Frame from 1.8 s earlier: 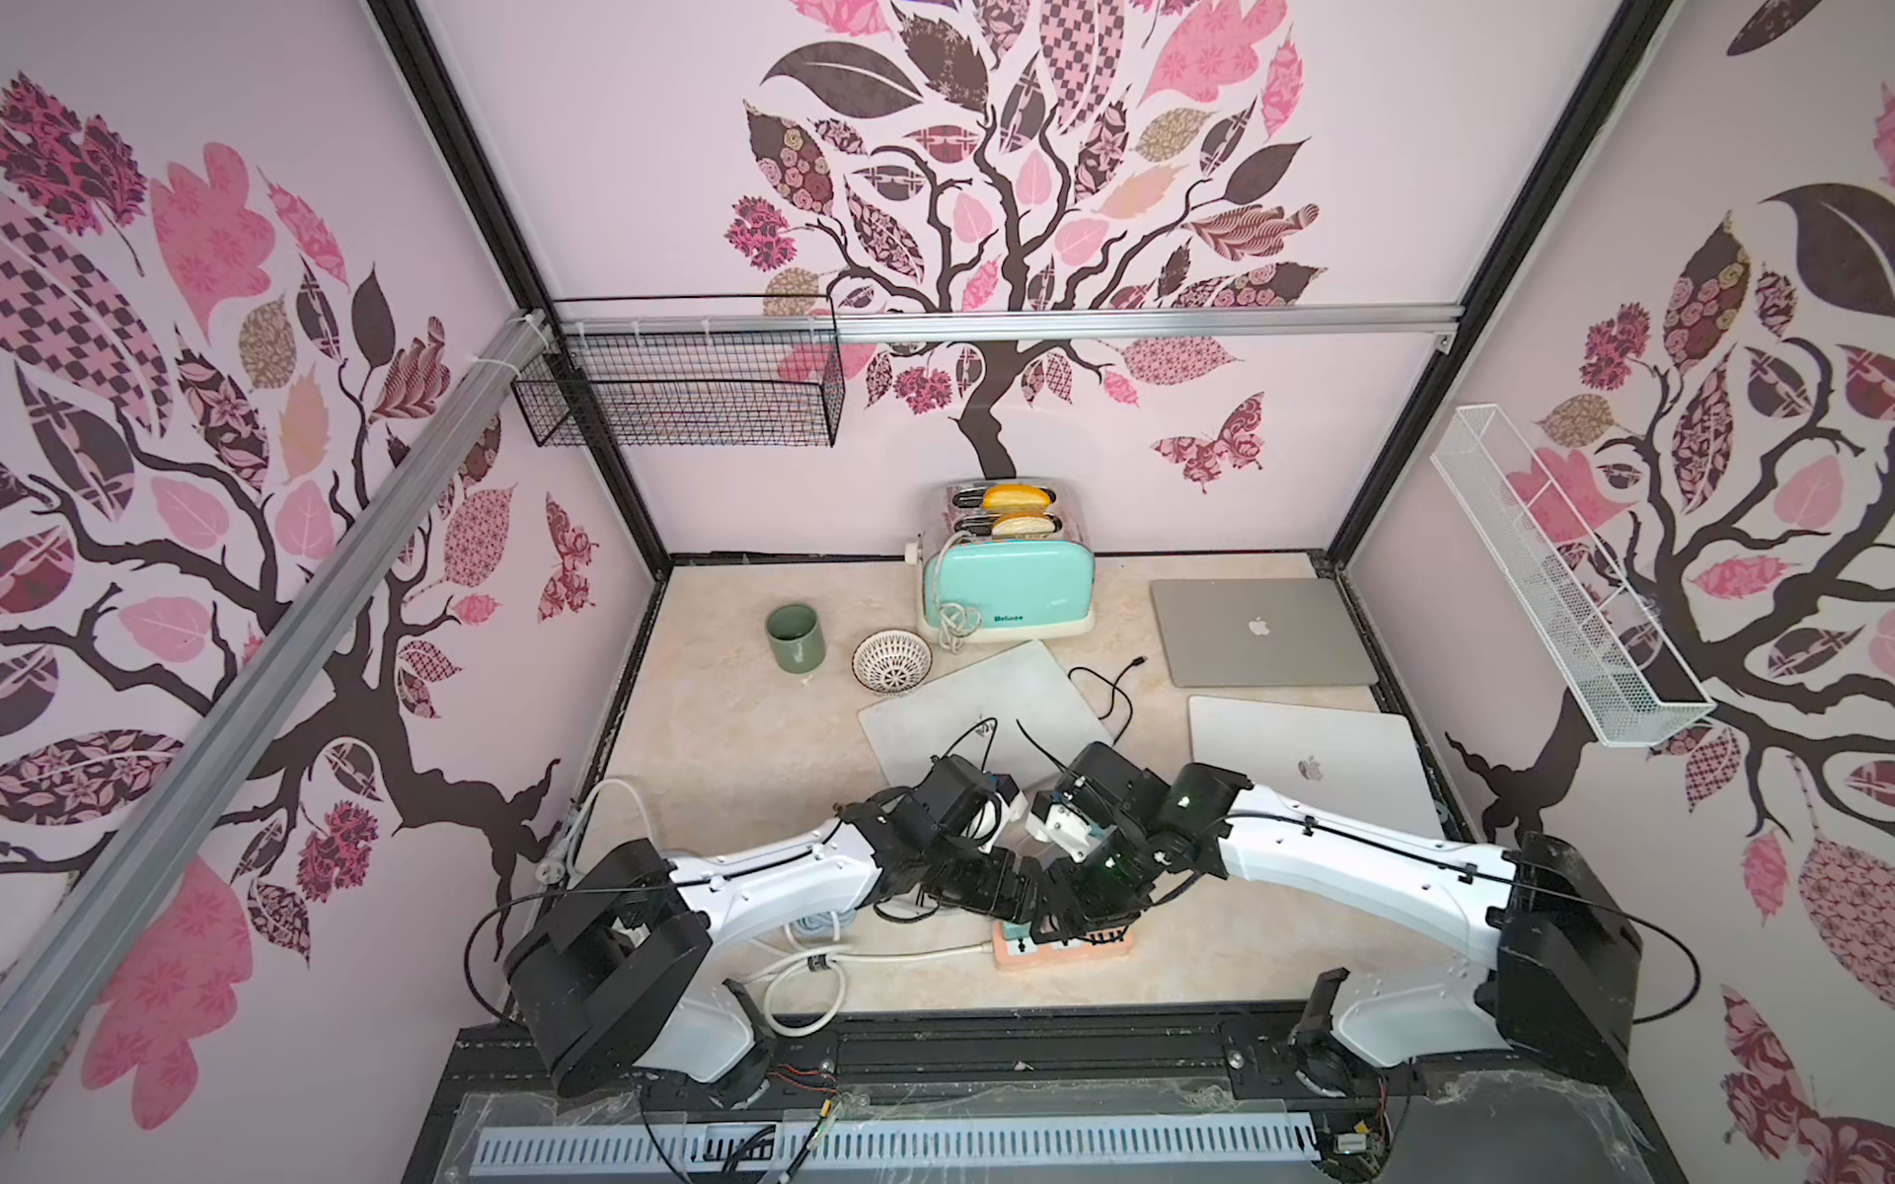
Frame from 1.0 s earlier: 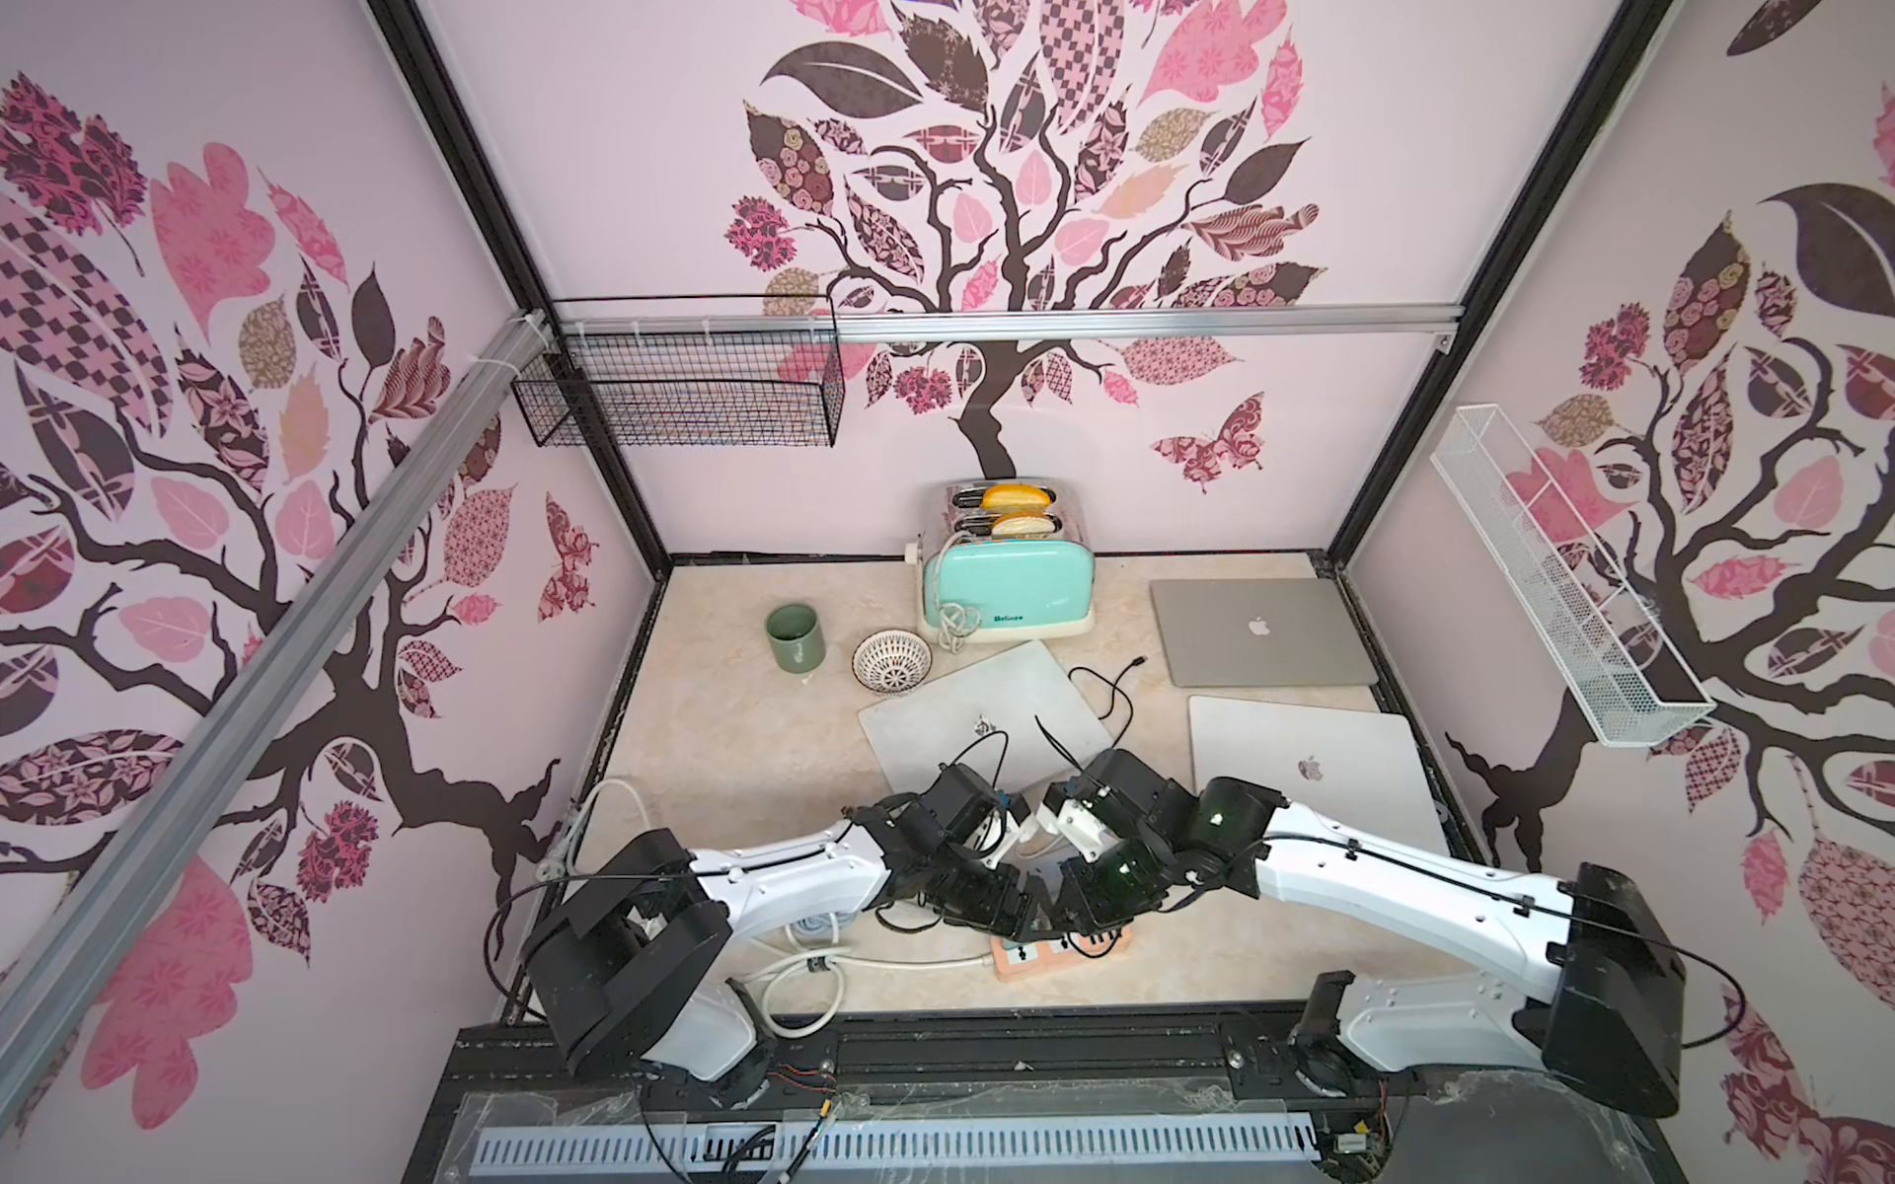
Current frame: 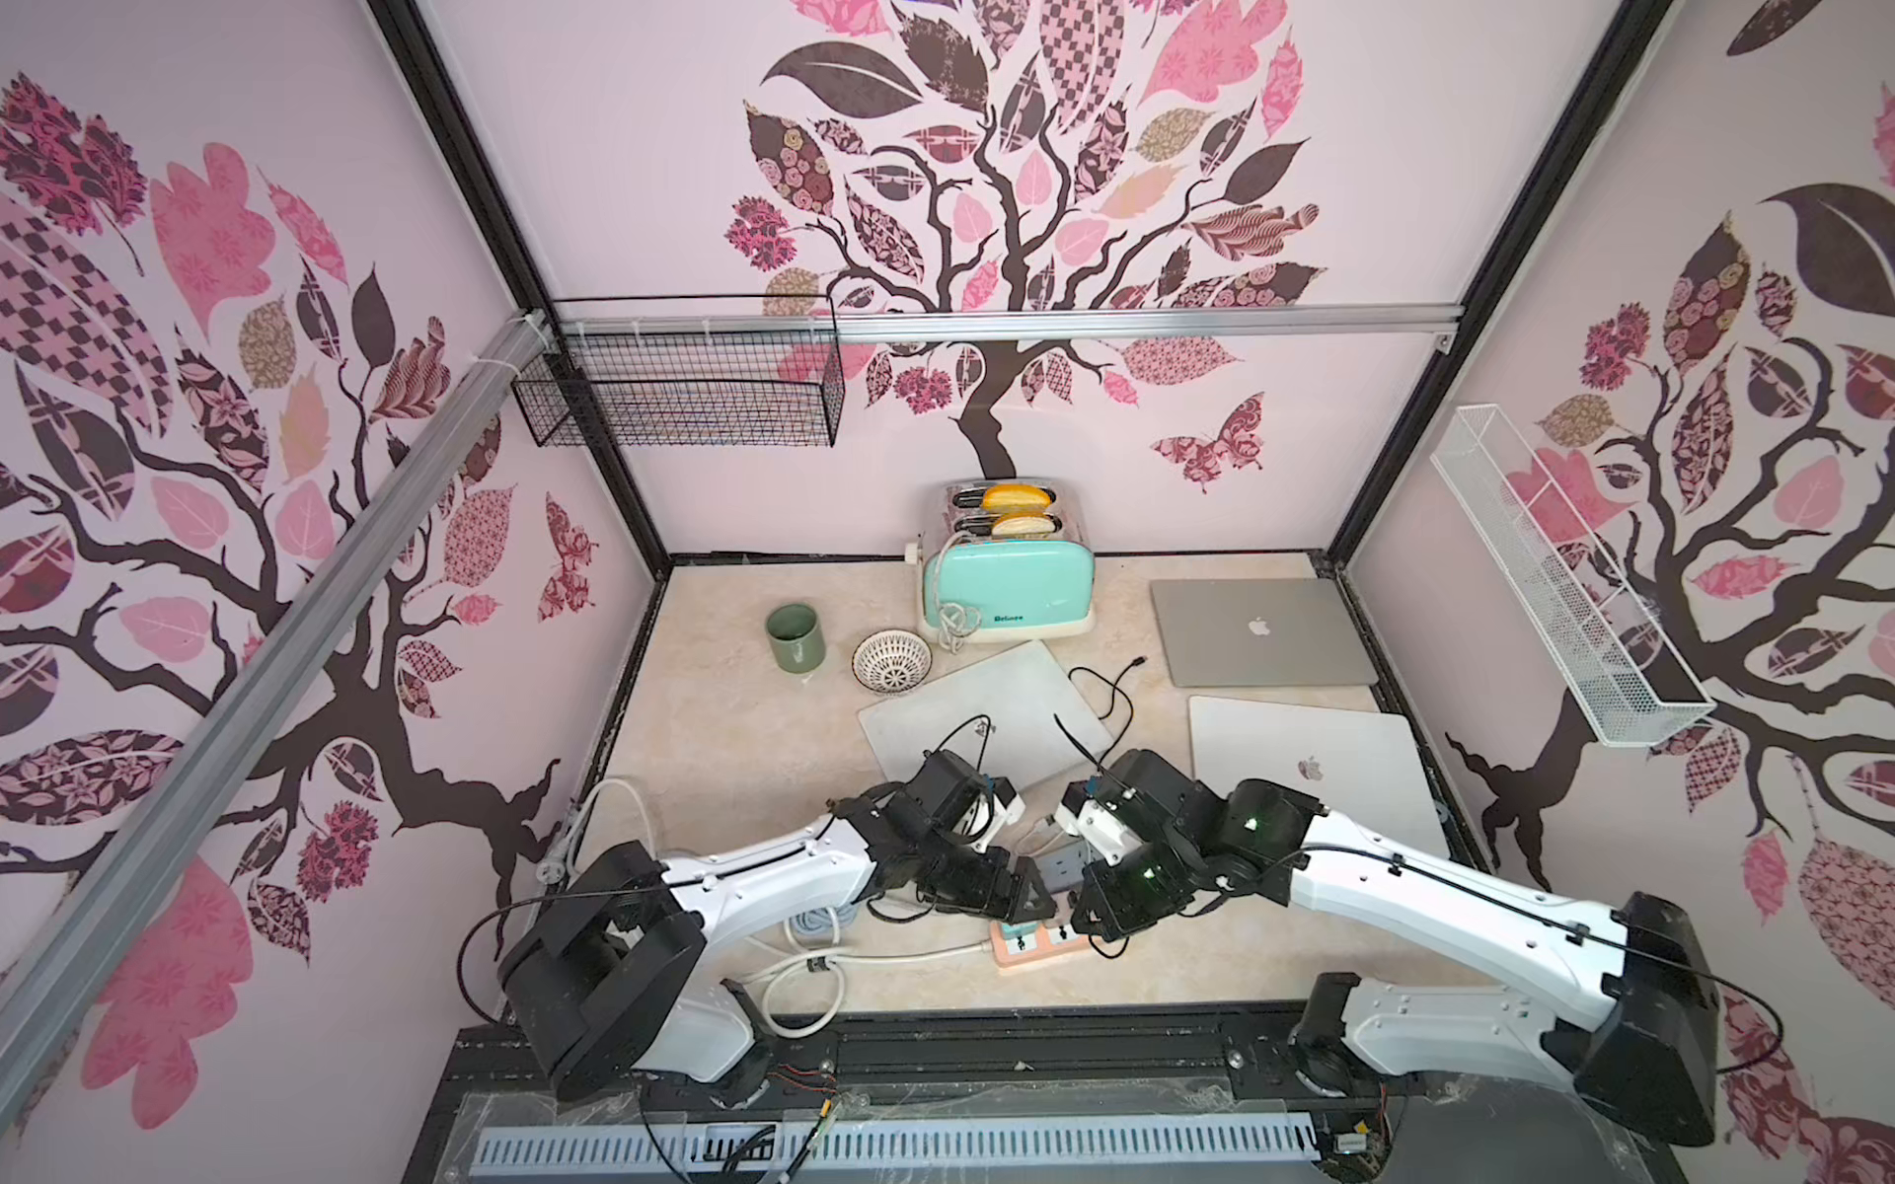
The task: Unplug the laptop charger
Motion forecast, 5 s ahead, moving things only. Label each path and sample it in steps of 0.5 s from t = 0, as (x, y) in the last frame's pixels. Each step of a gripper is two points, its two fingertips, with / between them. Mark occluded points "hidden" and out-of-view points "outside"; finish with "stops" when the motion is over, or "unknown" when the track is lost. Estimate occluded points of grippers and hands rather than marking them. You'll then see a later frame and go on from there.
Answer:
robot's left gripper: (1001, 906)/(1052, 912) (1003, 904)/(1056, 910) (998, 899)/(1054, 908) (1006, 904)/(1063, 913) (988, 902)/(1054, 903) (982, 894)/(1054, 897) (945, 914)/(1013, 916) (942, 909)/(1009, 910) (937, 922)/(997, 923) (940, 911)/(996, 906) (943, 913)/(999, 907)
robot's right gripper: (1074, 927)/(1076, 926) (1066, 921)/(1067, 921) (1064, 920)/(1065, 920) (1043, 869)/(1044, 868) (1125, 832)/(1126, 832) (1121, 828)/(1131, 828) (1078, 849)/(1104, 849) (1039, 889)/(1067, 887) (1030, 889)/(1075, 881) (1040, 892)/(1086, 883) (1037, 895)/(1071, 887)

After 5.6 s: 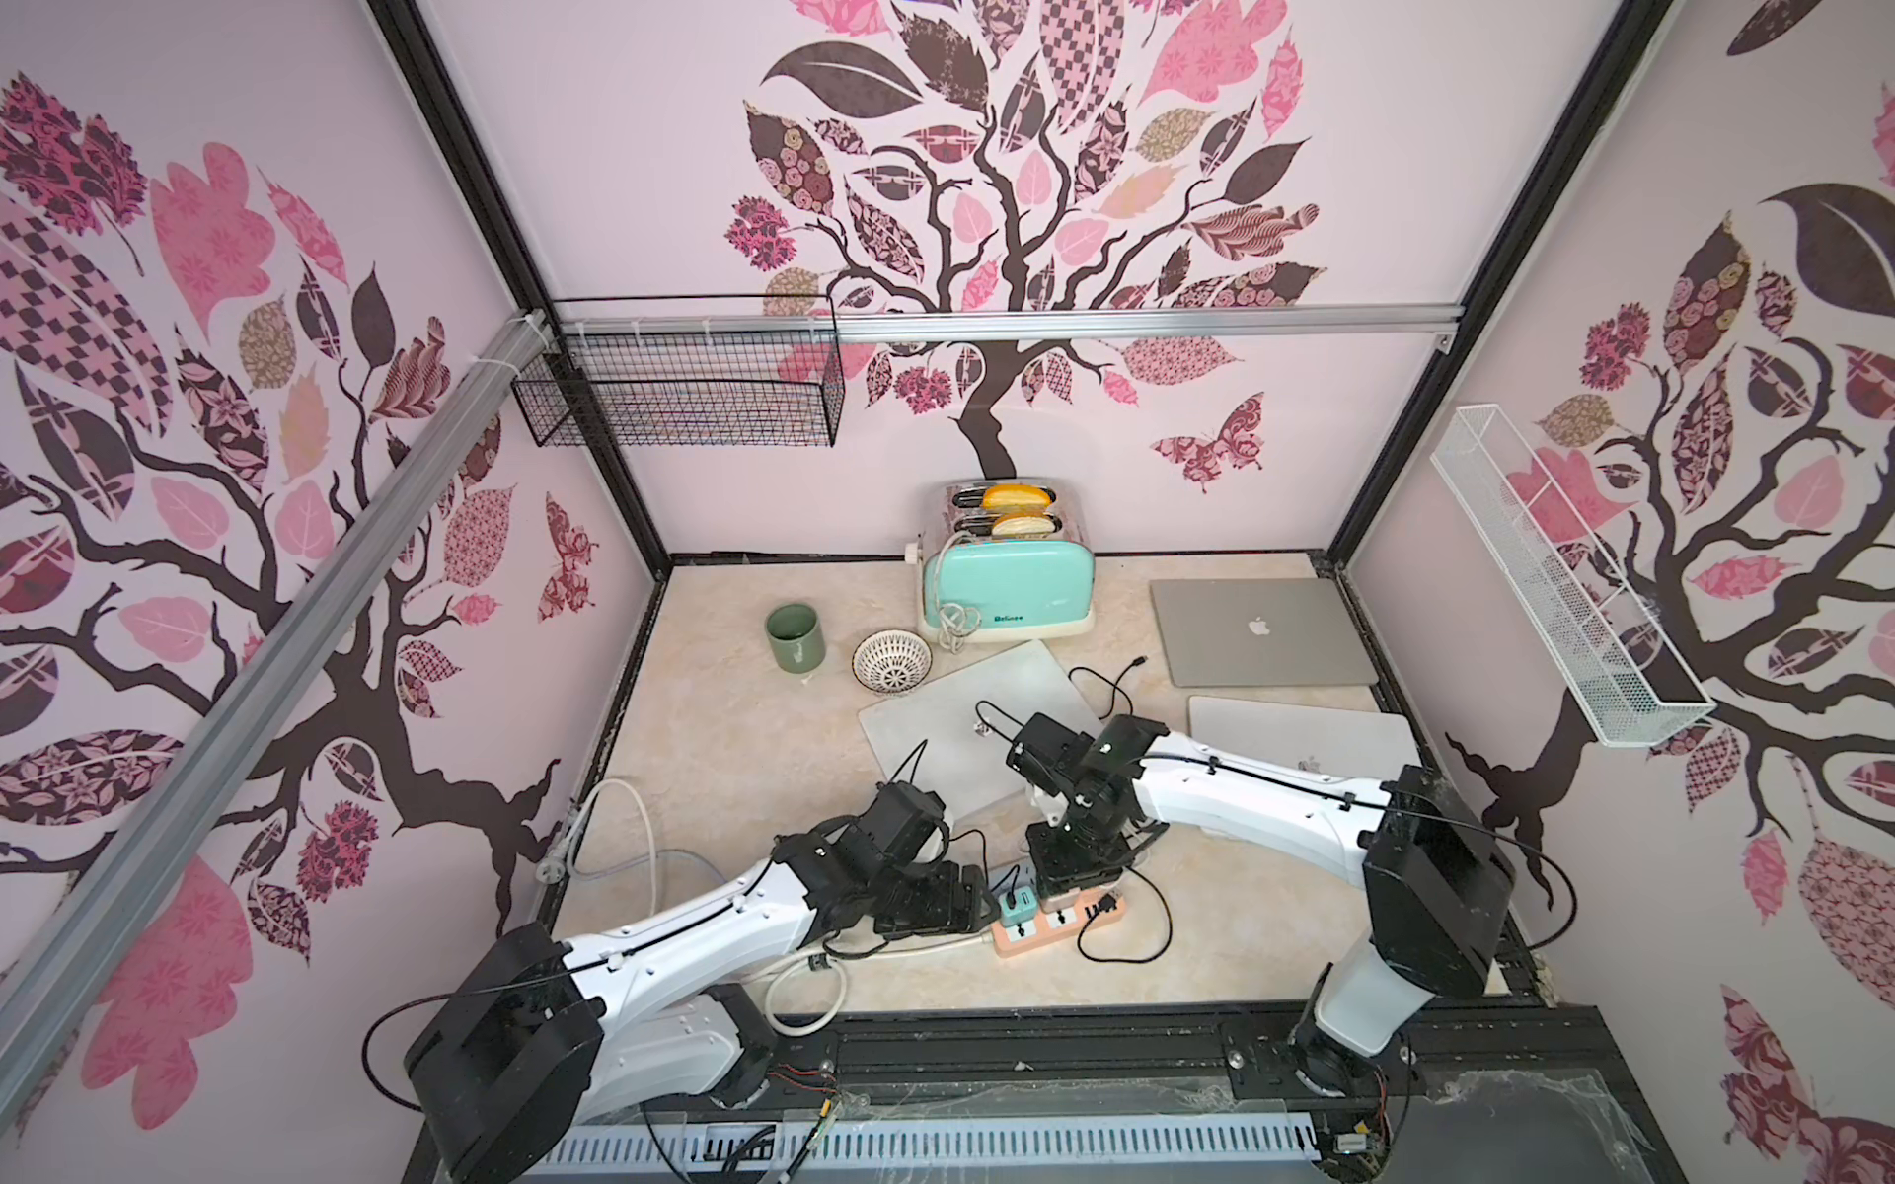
pink charger block: (1054, 888) (1054, 888) (1054, 888) (1054, 888) (1054, 888) (1057, 885) (1061, 881) (1073, 871) (1117, 838) (1135, 830) (1135, 814)
robot's left gripper: (942, 920)/(997, 914) (936, 931)/(992, 926) (945, 935)/(982, 932) (946, 932)/(986, 927) (948, 928)/(989, 925) (952, 924)/(993, 922) (956, 918)/(997, 918) (960, 917)/(1001, 917) (931, 922)/(988, 926) (896, 907)/(957, 905) (881, 863)/(938, 844)
robot's right gripper: (1041, 894)/(1071, 887) (1037, 883)/(1066, 877) (1038, 895)/(1068, 890) (1037, 894)/(1066, 890) (1037, 894)/(1067, 891) (1043, 890)/(1073, 888) (1046, 878)/(1076, 874) (1048, 879)/(1078, 876) (1115, 830)/(1144, 829) (1122, 822)/(1151, 820) (1113, 790)/(1160, 787)

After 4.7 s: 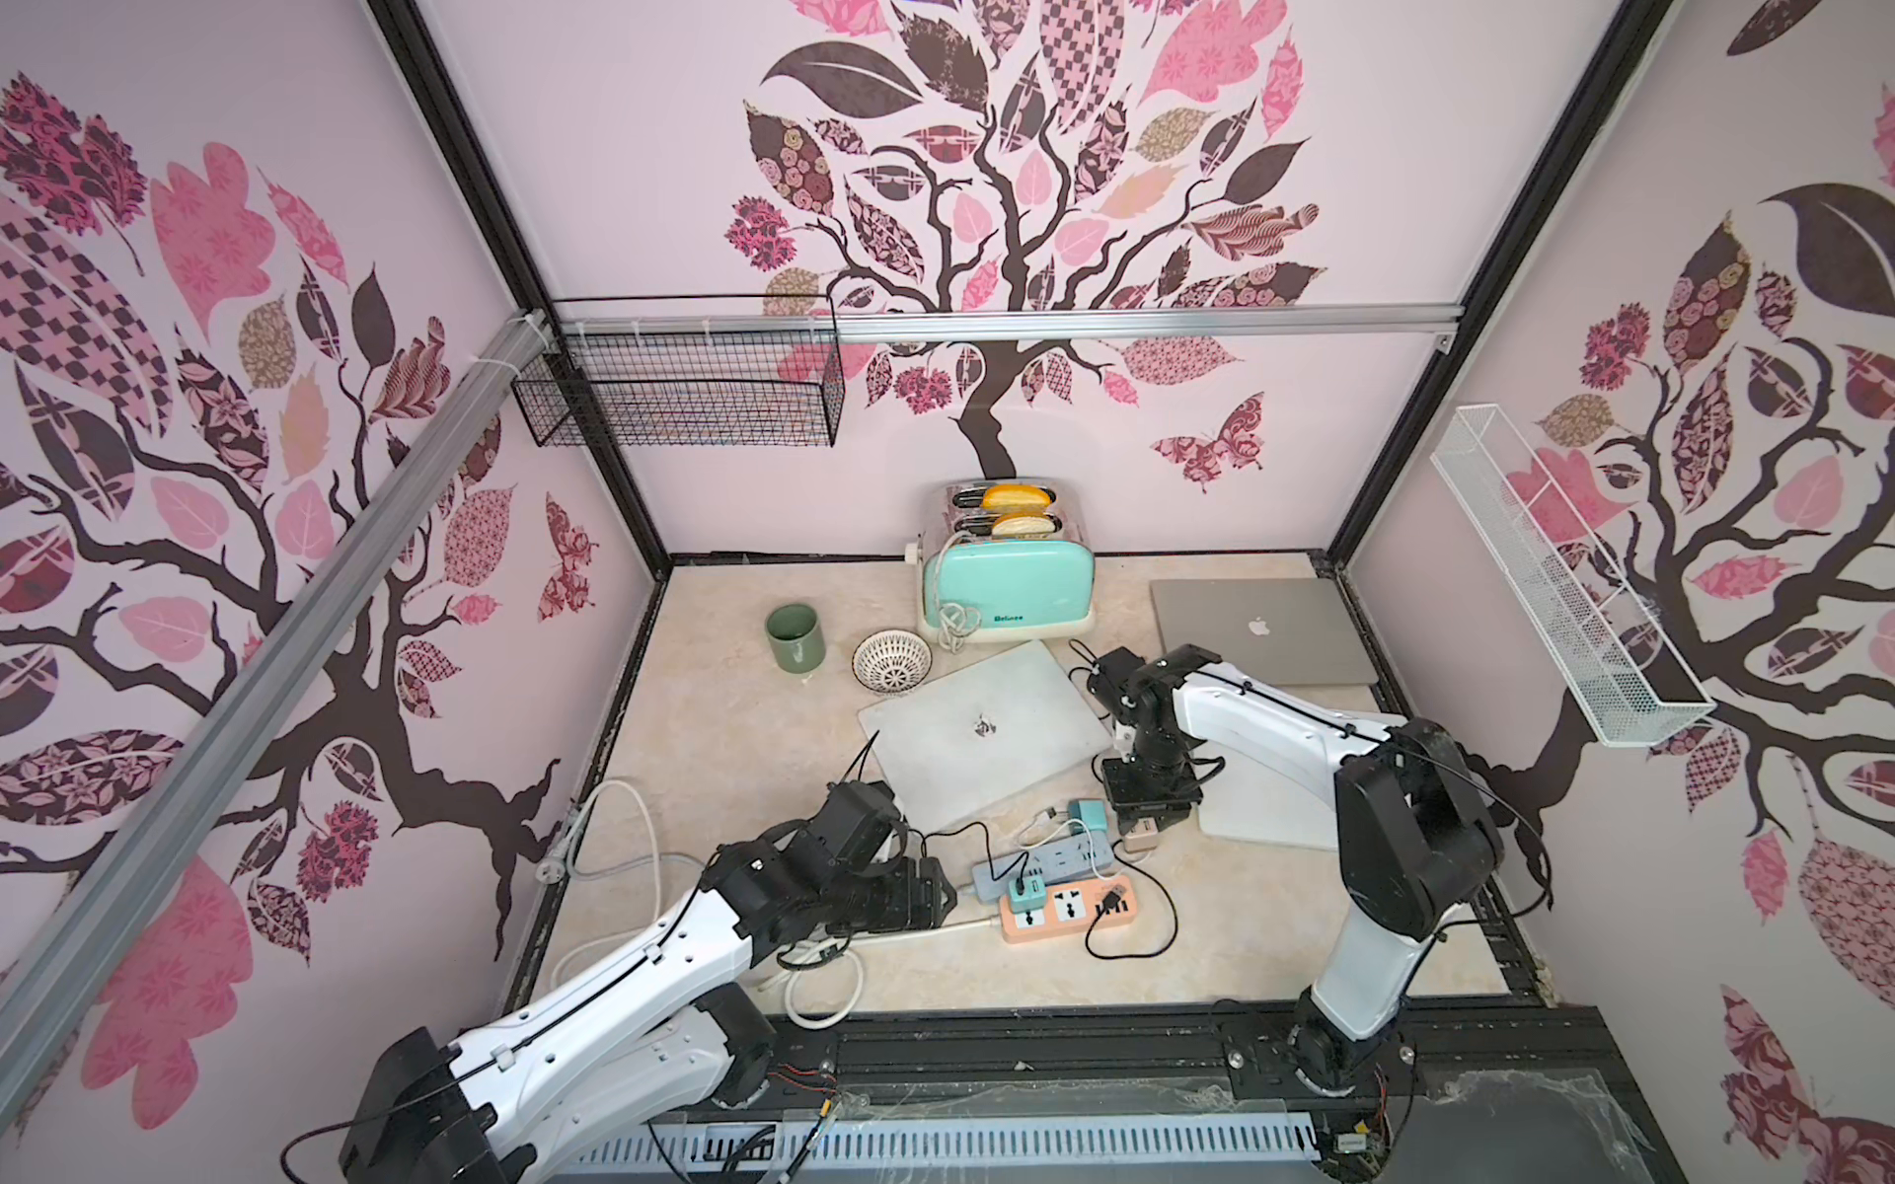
robot's left gripper: (890, 907)/(953, 900) (873, 837)/(928, 816) (854, 828)/(901, 807) (858, 858)/(892, 842) (871, 850)/(877, 848) (863, 854)/(866, 852) (848, 848)/(874, 835) (907, 848)/(939, 841) (933, 862)/(965, 857) (947, 866)/(978, 863) (982, 866)/(1015, 867)
robot's right gripper: (1124, 829)/(1153, 827) (1088, 750)/(1161, 747) (982, 745)/(1044, 747) (937, 787)/(996, 788) (925, 808)/(984, 810) (935, 812)/(997, 812) (935, 791)/(997, 786) (1026, 834)/(1087, 817) (1052, 879)/(1117, 869) (1046, 901)/(1105, 889) (1034, 895)/(1091, 884)

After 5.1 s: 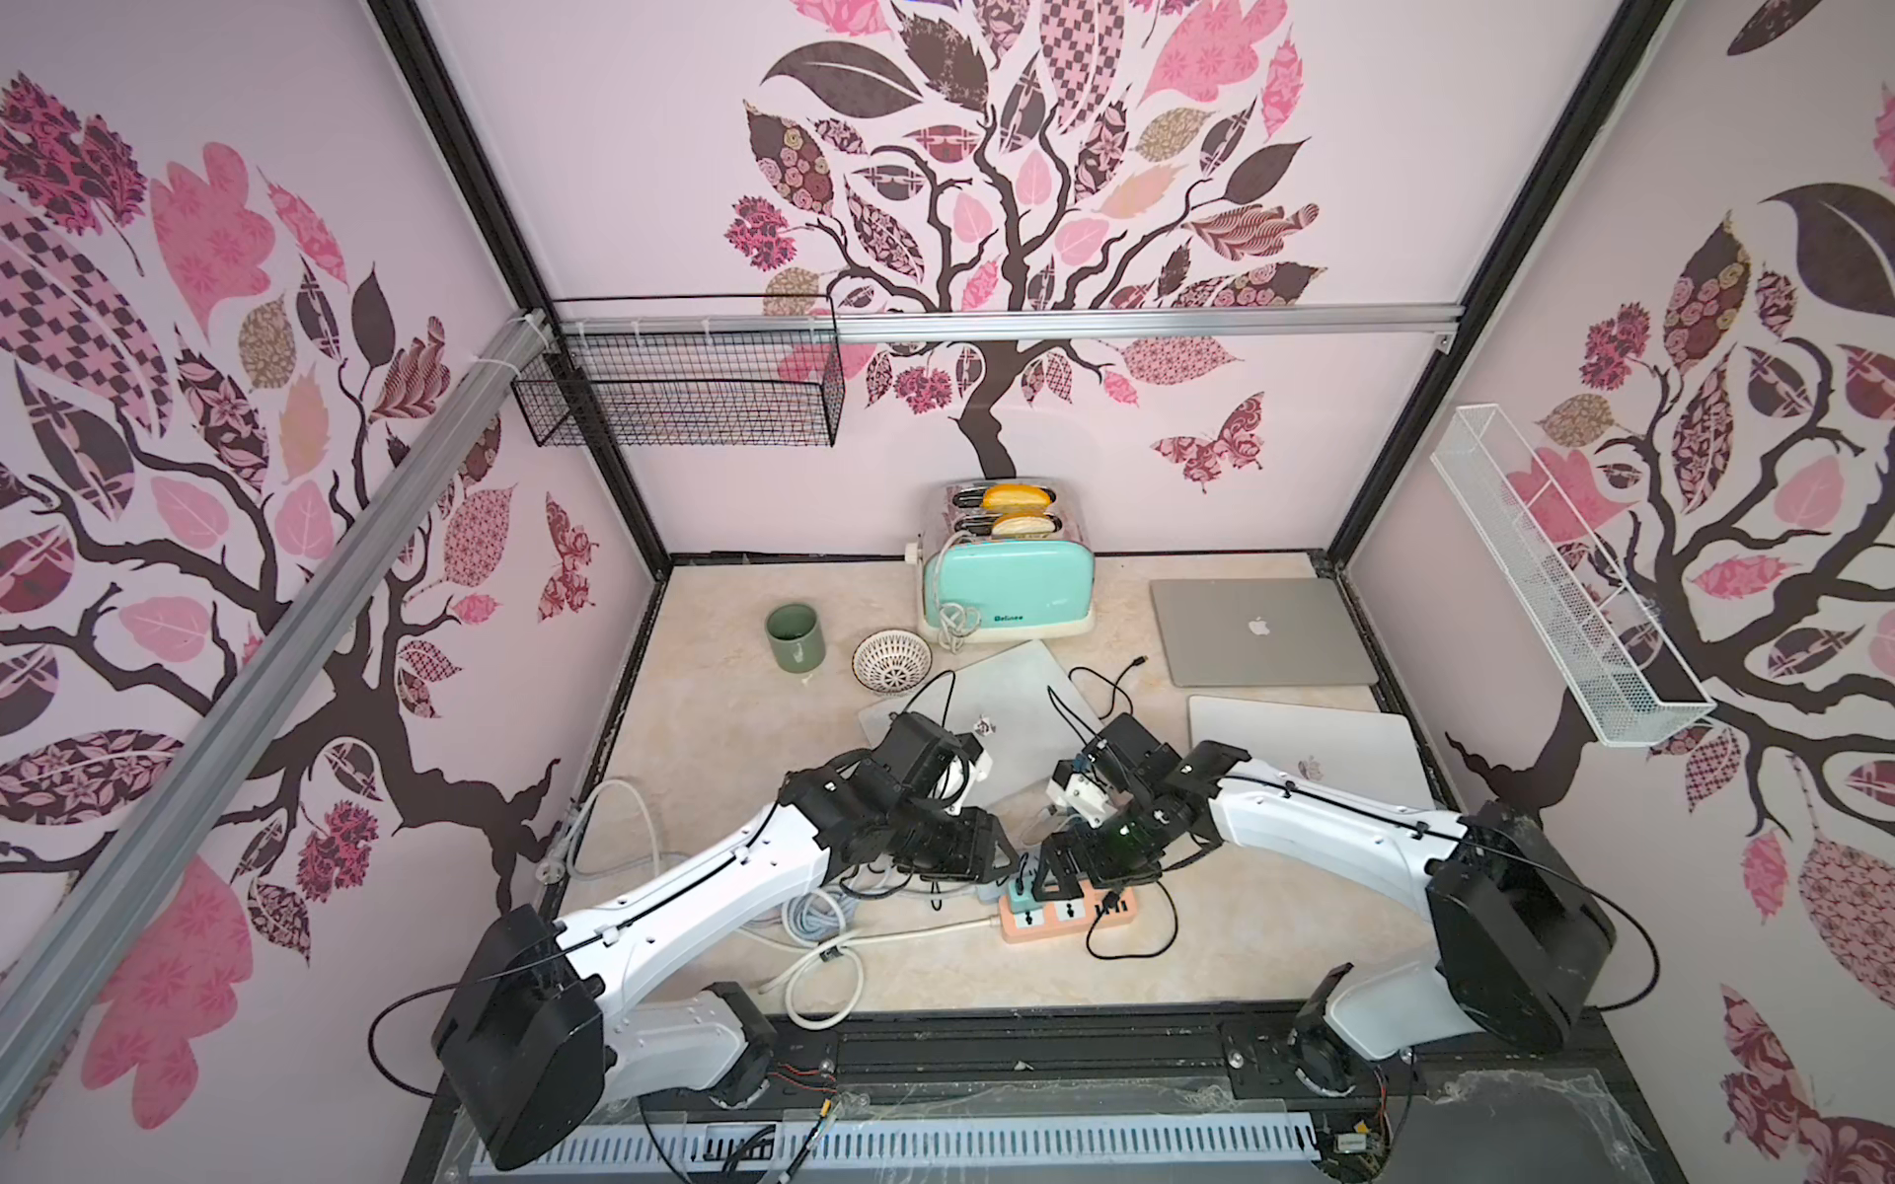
robot's left gripper: (986, 865)/(1018, 865) (1001, 860)/(1030, 861) (1017, 866)/(1027, 867) (1021, 866)/(1023, 866) (1015, 870)/(1018, 870) (1009, 873)/(1012, 873) (999, 881)/(1001, 881) (1014, 861)/(1016, 861) (994, 833)/(997, 833) (940, 815)/(943, 815) (913, 817)/(920, 815)
robot's right gripper: (1035, 897)/(1091, 886) (1030, 891)/(1087, 881) (1029, 891)/(1086, 881) (1029, 893)/(1087, 881) (1026, 899)/(1082, 889) (1024, 905)/(1081, 897) (1020, 908)/(1076, 905) (1020, 910)/(1077, 909) (1018, 905)/(1076, 902) (1024, 862)/(1087, 846) (1029, 856)/(1089, 833)

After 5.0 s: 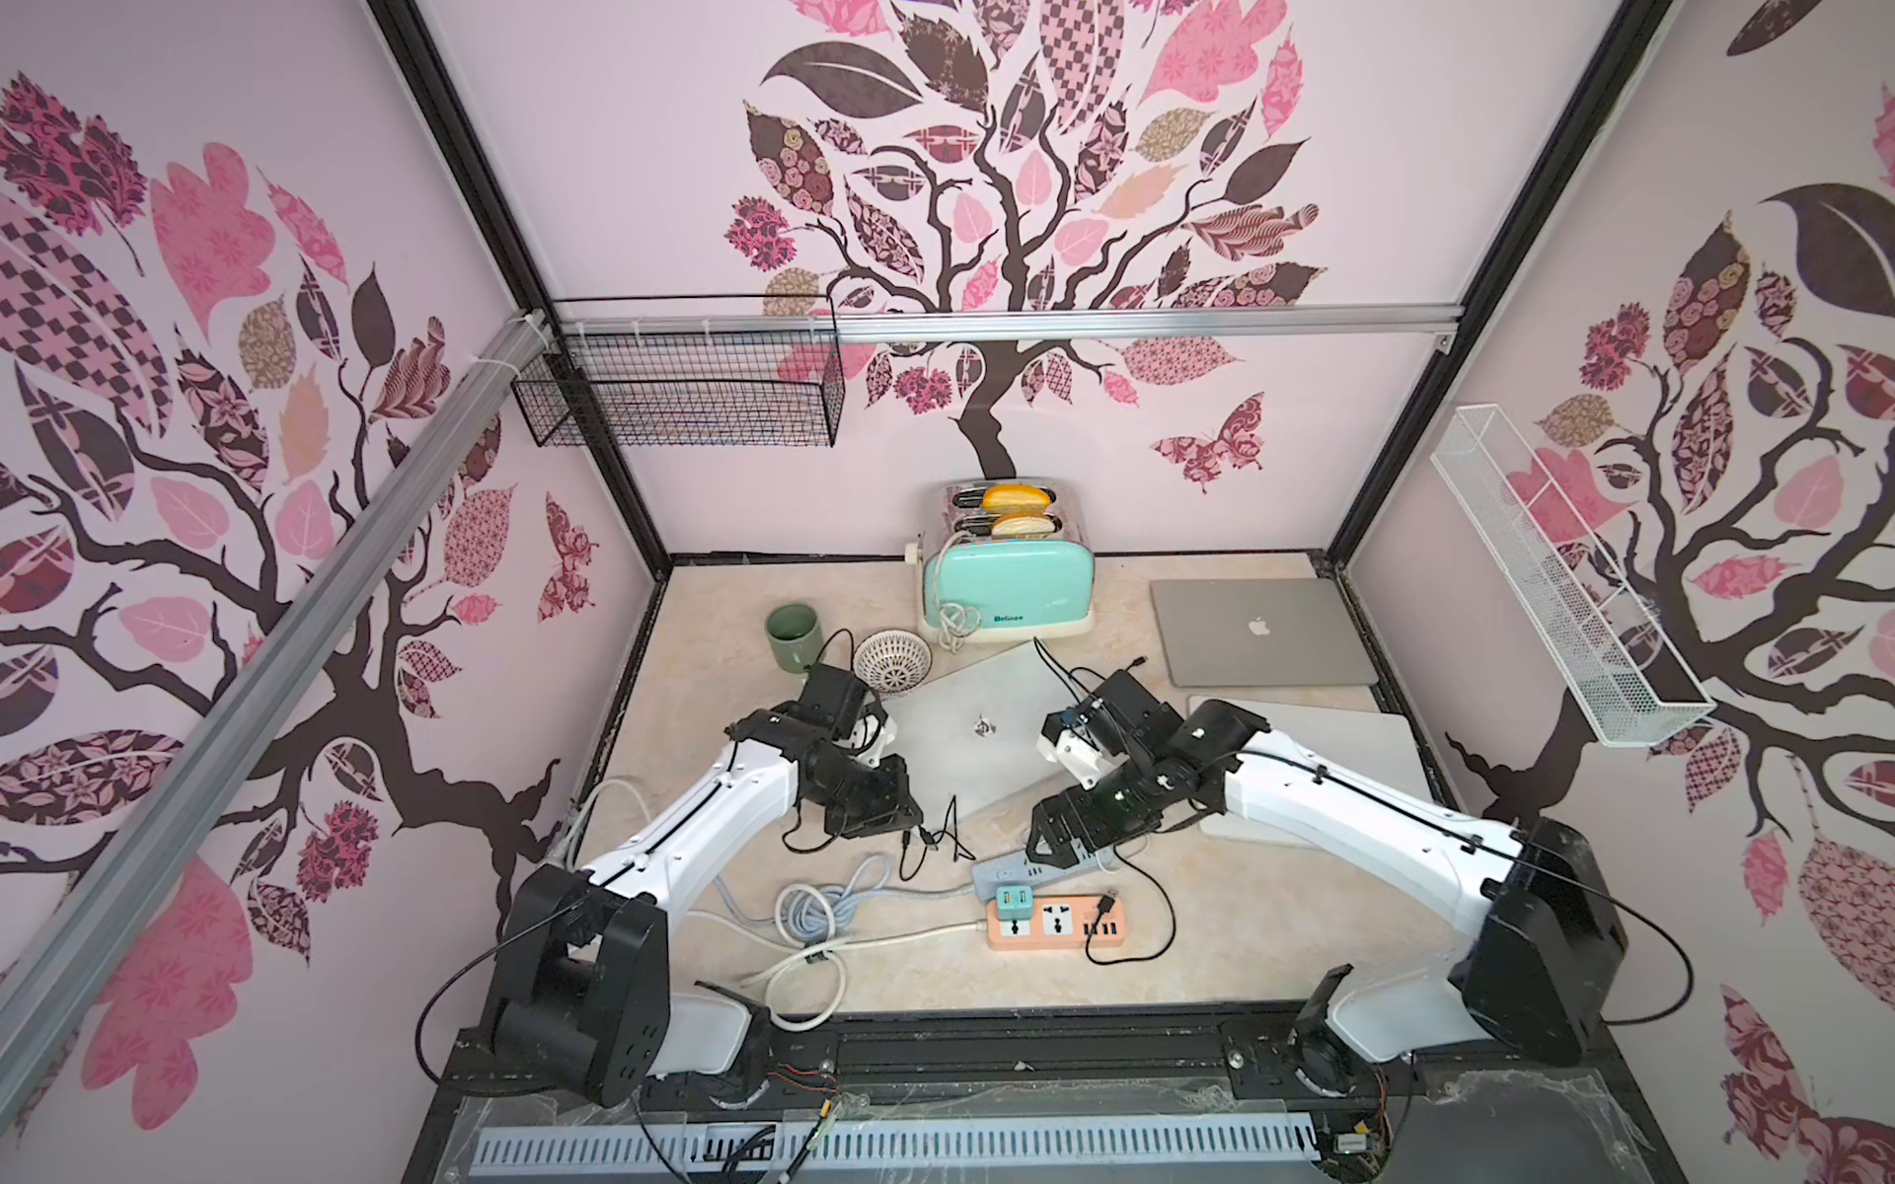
robot's left gripper: (911, 821)/(920, 818) (888, 867)/(933, 851) (892, 900)/(940, 879) (896, 903)/(944, 882) (905, 905)/(949, 885) (907, 923)/(950, 902) (915, 936)/(953, 916) (931, 922)/(965, 903) stops
robot's right gripper: (1029, 857)/(1088, 834) (1016, 896)/(1062, 858) (1002, 914)/(1045, 871) (997, 930)/(1039, 884) (999, 930)/(1034, 879) (1009, 921)/(1035, 875) (1012, 923)/(1026, 890) (1012, 915)/(1020, 895) (1005, 903)/(1015, 885) (1000, 898)/(1010, 880) (991, 887)/(1001, 870)

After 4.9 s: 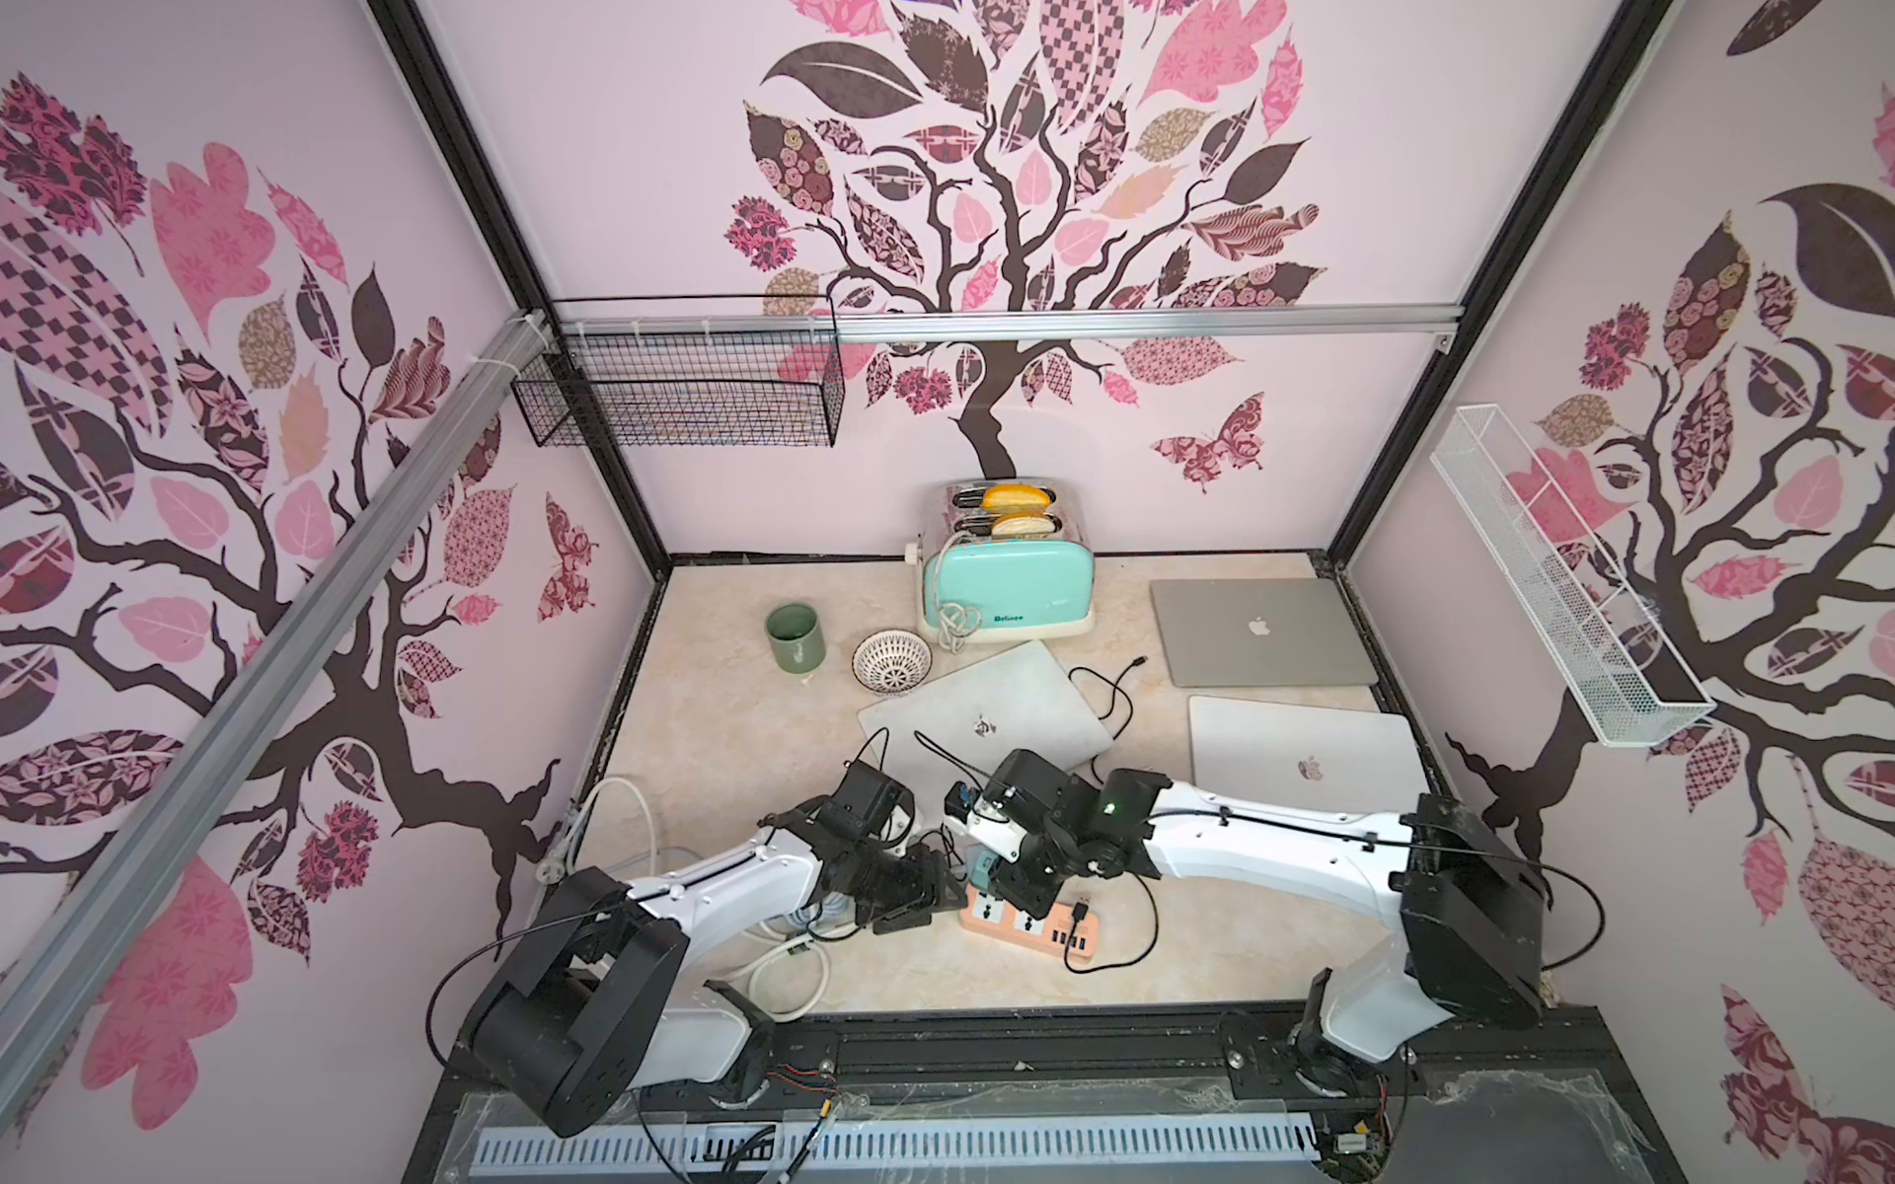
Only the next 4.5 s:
teal charger block: (998, 879) (1010, 858) (1008, 812) stops
robot's left gripper: (929, 919)/(965, 904) (928, 919)/(965, 903) (926, 909)/(966, 892) (913, 916)/(965, 895) (907, 842)/(972, 830) (832, 743)/(902, 732) (791, 704)/(865, 698) (707, 722)/(779, 705) (731, 719)/(800, 710) (729, 707)/(799, 699)
robot's right gripper: (993, 890)/(1003, 873) (1005, 865)/(1017, 849) (994, 834)/(1009, 824) (993, 852)/(1022, 837) (995, 831)/(1051, 793) (1155, 687)/(1236, 692) (1243, 732)/(1320, 745) (1193, 705)/(1258, 707) (1201, 698)/(1268, 700) (1210, 702)/(1278, 709)

